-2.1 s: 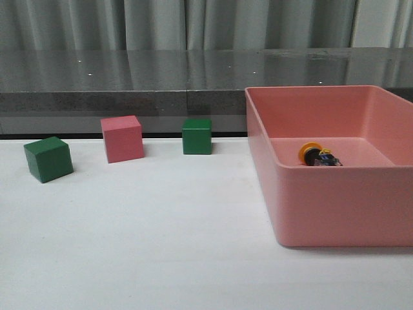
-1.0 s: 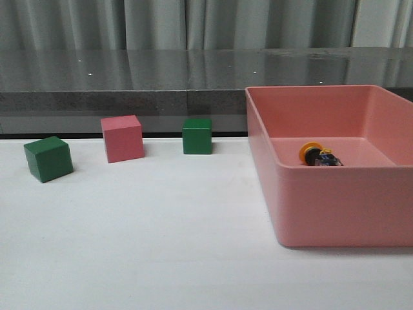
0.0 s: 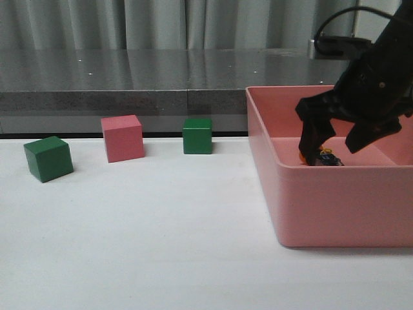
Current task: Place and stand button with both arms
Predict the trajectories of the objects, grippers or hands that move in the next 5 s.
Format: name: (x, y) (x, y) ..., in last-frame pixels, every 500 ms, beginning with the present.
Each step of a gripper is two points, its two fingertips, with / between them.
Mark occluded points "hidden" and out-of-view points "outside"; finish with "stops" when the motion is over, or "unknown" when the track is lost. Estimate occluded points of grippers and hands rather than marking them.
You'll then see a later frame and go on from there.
yellow-capped push button: (321, 157) (295, 120) (189, 121) (127, 171) (125, 194) (126, 197) stops
robot's right gripper: (313, 147)/(350, 144) (317, 152)/(335, 151) (175, 86)/(189, 77) (134, 195)/(139, 180) (132, 203)/(140, 180) (154, 94)/(155, 93) outside outside outside stops

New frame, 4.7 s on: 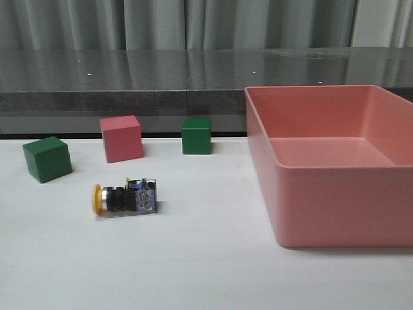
yellow-capped push button: (127, 197) (127, 197) (127, 197) (127, 197) (127, 197) (124, 198) (109, 127) (100, 136) (96, 158) (94, 172) (93, 183)
robot's left gripper: outside outside (21, 93)/(39, 118) (71, 131)/(85, 160) (131, 178)/(136, 212) (134, 209)/(136, 225) (109, 137)/(107, 153) (88, 104)/(77, 119) (93, 157)/(78, 171) (100, 156)/(80, 176) (90, 143)/(66, 167)

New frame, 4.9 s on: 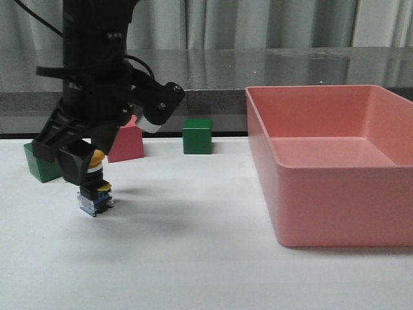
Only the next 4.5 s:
robot's left gripper: (100, 152)/(77, 176) (16, 93)/(10, 100) outside outside outside outside outside stops

